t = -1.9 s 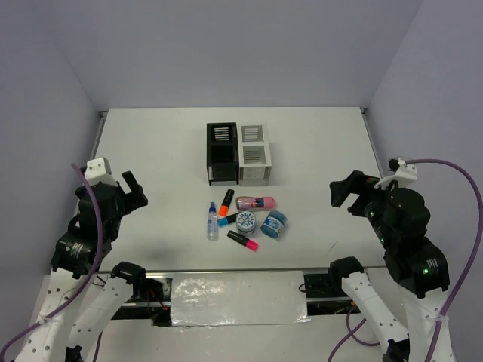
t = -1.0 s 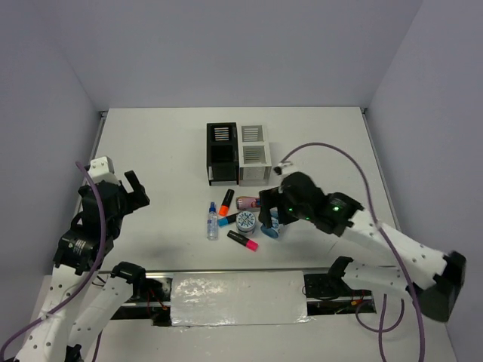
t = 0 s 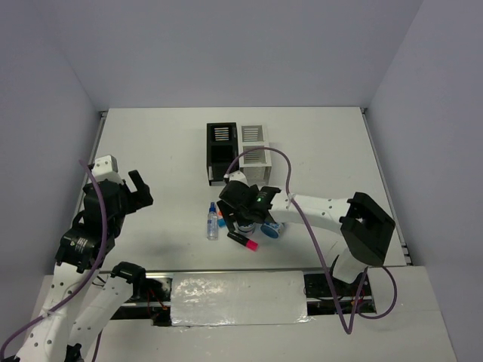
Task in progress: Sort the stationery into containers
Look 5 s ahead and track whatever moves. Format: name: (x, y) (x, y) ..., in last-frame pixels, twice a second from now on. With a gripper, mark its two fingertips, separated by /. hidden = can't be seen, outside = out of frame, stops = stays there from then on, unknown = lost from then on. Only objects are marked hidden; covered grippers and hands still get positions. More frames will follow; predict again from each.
blue jar with patterned lid: (246, 223) (245, 224) (250, 194) (255, 164) (257, 149) (255, 152) (256, 156) (256, 156) (255, 155) stops
robot's right gripper: (232, 223)/(255, 213) (236, 223)/(253, 215) (233, 182)/(253, 175) (251, 138)/(270, 134) (248, 142)/(267, 138) (246, 145)/(265, 141) (244, 144)/(270, 139) (247, 158)/(272, 152) (246, 156)/(266, 151) (246, 156)/(265, 151) (243, 150)/(263, 146)

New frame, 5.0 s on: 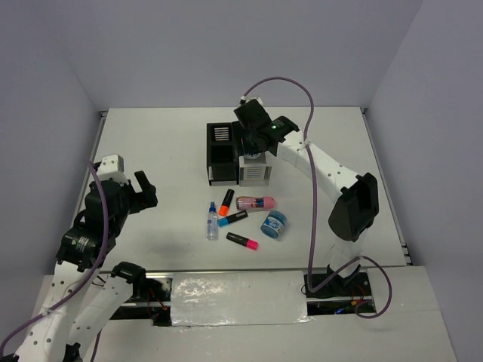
blue jar with patterned lid: (274, 225) (274, 225) (274, 225) (274, 225) (274, 225) (274, 225) (274, 225) hidden (272, 207) (264, 218) (260, 214)
robot's left gripper: (126, 192)/(155, 186) (127, 192)/(156, 186) (128, 192)/(156, 187) (128, 192)/(156, 187) (141, 189)/(169, 186) (242, 212)/(265, 223) (257, 214)/(279, 227) (264, 223)/(281, 233) (262, 217)/(279, 230) (258, 213)/(268, 233) (257, 207)/(268, 228)
robot's right gripper: (243, 149)/(262, 145) (247, 153)/(266, 150) (247, 153)/(265, 150) (244, 151)/(269, 147) (272, 147)/(301, 148) (302, 168)/(331, 171) (301, 180)/(329, 182) (302, 183)/(331, 184) (312, 177)/(337, 181) (274, 182)/(291, 181) (251, 201)/(269, 197)

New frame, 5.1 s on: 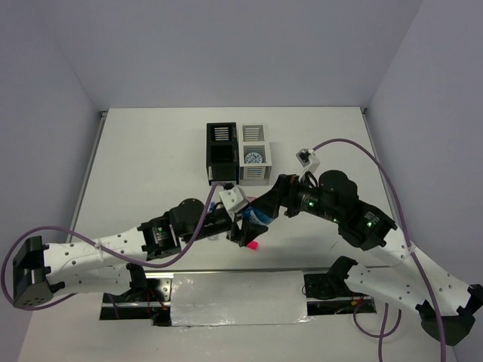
blue jar with patterned lid: (260, 213) (256, 210) (251, 206) (250, 205) (252, 191) (255, 159) (254, 153) stops
robot's left gripper: (256, 206)/(268, 227) (249, 199)/(262, 220) (249, 199)/(262, 220) (248, 199)/(261, 221) (235, 182)/(257, 203) (169, 188)/(200, 193) (157, 200)/(186, 208) stops
robot's right gripper: (251, 201)/(269, 197) (244, 206)/(260, 201) (246, 204)/(261, 199) (248, 203)/(261, 199) (245, 191)/(260, 187) (249, 150)/(268, 146) (247, 140)/(266, 134) (246, 143)/(264, 137) (249, 145)/(267, 139) (249, 147)/(267, 141) (243, 143)/(267, 135)

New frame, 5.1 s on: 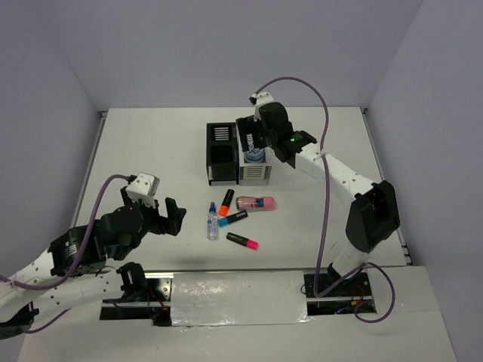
pink capped tube: (255, 203) (255, 203) (255, 203) hidden (259, 206) (260, 204) (264, 201) (258, 194) (262, 186) (272, 174) (260, 126)
robot's left gripper: (158, 200)/(187, 208) (182, 205)/(210, 215) (234, 225)/(250, 242) (255, 207)/(268, 229) (248, 193)/(259, 212) (253, 199)/(260, 212) (262, 187)/(272, 199) (257, 191)/(267, 202) (260, 187)/(270, 199) (243, 177)/(265, 191) (157, 186)/(187, 190)
robot's right gripper: (243, 139)/(267, 131) (258, 159)/(283, 156) (282, 185)/(306, 181) (285, 197)/(308, 192) (301, 200)/(323, 193) (301, 202)/(323, 194) (309, 187)/(328, 194) (268, 173)/(286, 178) (257, 179)/(268, 181) (265, 170)/(276, 170) (259, 107)/(273, 106)

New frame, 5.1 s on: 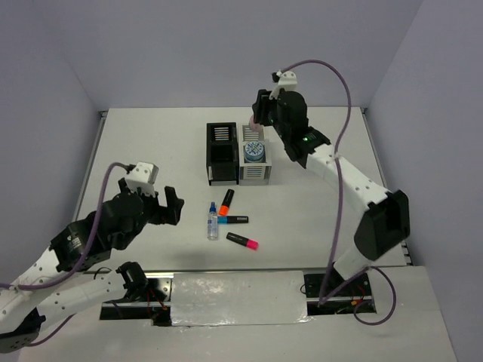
pink capped tube: (257, 118) (254, 115) (254, 128) (254, 134) stops
clear spray bottle with blue cap: (213, 222) (213, 222) (213, 222) (213, 222) (213, 222) (213, 221) (210, 221) (206, 221) (209, 216) (217, 204) (220, 201)
robot's left gripper: (155, 193)/(185, 199) (153, 198)/(181, 206) (148, 196)/(177, 202) (148, 196)/(177, 202) (171, 198)/(200, 202) (197, 218)/(221, 219) (200, 218)/(221, 219) (199, 226)/(211, 226) (205, 223)/(215, 224) (216, 209)/(223, 213) (211, 205)/(229, 215)
robot's right gripper: (255, 104)/(268, 103) (246, 106)/(258, 103) (246, 121)/(258, 119) (243, 108)/(267, 104) (233, 161)/(258, 158) (256, 190)/(280, 187) (258, 196)/(281, 192) (254, 197)/(278, 192) (244, 191)/(266, 189) (213, 190)/(234, 189) (212, 192)/(218, 190)

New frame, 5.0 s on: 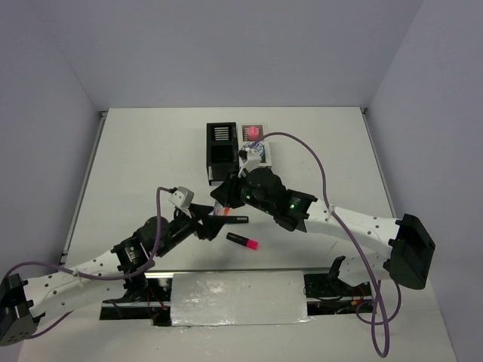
clear spray bottle with blue cap: (220, 202) (219, 159) (218, 123) (222, 129) (226, 139) stops
black highlighter with pink cap: (242, 241) (242, 241) (242, 241) (242, 241) (242, 241) (242, 241) (242, 241) (243, 242) (242, 237) (239, 215) (235, 213)
robot's left gripper: (212, 206)/(228, 216) (183, 203)/(208, 205) (181, 215)/(203, 225) (183, 216)/(206, 227) (189, 217)/(213, 224) (221, 225)/(240, 236) (234, 228)/(248, 248) (241, 233)/(249, 247) (241, 239)/(246, 245) (238, 211)/(244, 216) (233, 205)/(240, 210)
robot's right gripper: (212, 192)/(218, 191) (212, 138)/(219, 136) (214, 98)/(221, 97) (213, 110)/(221, 108) (215, 116)/(239, 111) (258, 148)/(282, 142) (273, 181)/(295, 172) (280, 187)/(301, 176) (292, 180)/(314, 173) (261, 185)/(278, 187) (233, 201)/(239, 200)

